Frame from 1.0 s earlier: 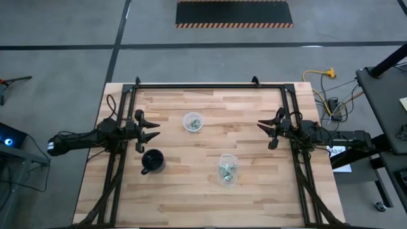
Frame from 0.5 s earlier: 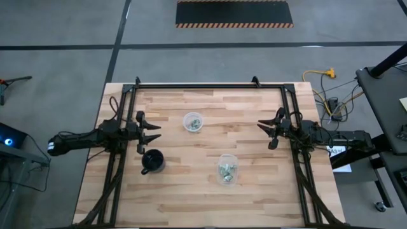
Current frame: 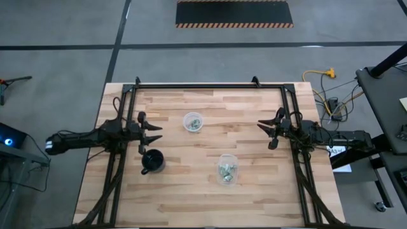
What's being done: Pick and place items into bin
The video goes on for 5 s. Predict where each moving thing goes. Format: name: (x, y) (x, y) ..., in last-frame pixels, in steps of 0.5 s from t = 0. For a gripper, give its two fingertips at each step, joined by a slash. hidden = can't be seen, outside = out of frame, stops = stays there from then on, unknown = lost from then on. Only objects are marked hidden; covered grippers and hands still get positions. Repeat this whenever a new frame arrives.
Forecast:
robot's right gripper: (257, 124)/(258, 122) (257, 124)/(258, 122) (257, 124)/(258, 122) (257, 124)/(258, 122) (257, 132)/(257, 130) (256, 134)/(256, 131) stops

